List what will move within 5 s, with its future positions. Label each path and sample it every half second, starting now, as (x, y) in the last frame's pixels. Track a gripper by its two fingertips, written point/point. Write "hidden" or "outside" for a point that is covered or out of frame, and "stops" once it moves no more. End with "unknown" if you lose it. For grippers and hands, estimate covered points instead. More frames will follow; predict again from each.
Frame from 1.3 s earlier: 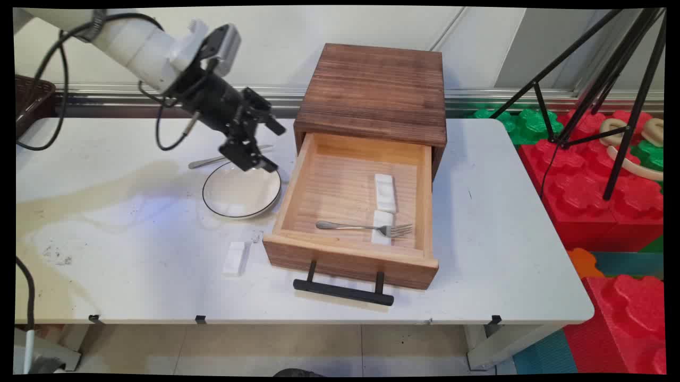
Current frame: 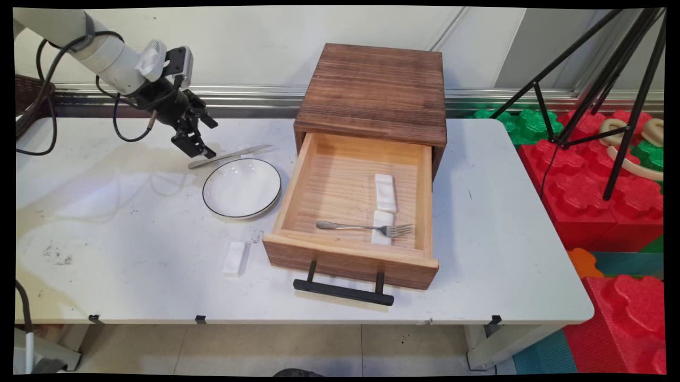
silver table knife: (229, 156) (229, 156) (229, 156) (229, 156) (229, 155) (226, 150) (224, 131) (238, 114) (276, 114) (320, 119) (353, 134)
robot gripper: (212, 155)/(215, 125) (216, 160)/(216, 132) (218, 165)/(219, 139) (222, 163)/(223, 149) (224, 161)/(225, 155) (220, 155)/(221, 150) (218, 138)/(220, 132) (229, 122)/(231, 116) (265, 123)/(268, 117) (307, 129)/(310, 122) (340, 144)/(343, 137)

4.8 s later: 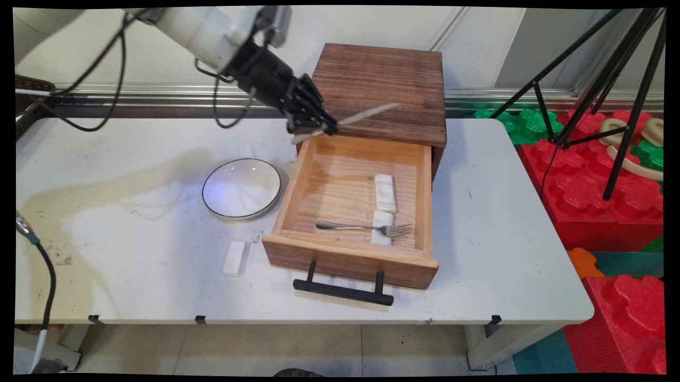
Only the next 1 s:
silver table knife: (346, 122) (362, 151) (363, 174)
robot gripper: (333, 133)/(336, 125) (350, 162)/(353, 154) (353, 181)/(356, 174)

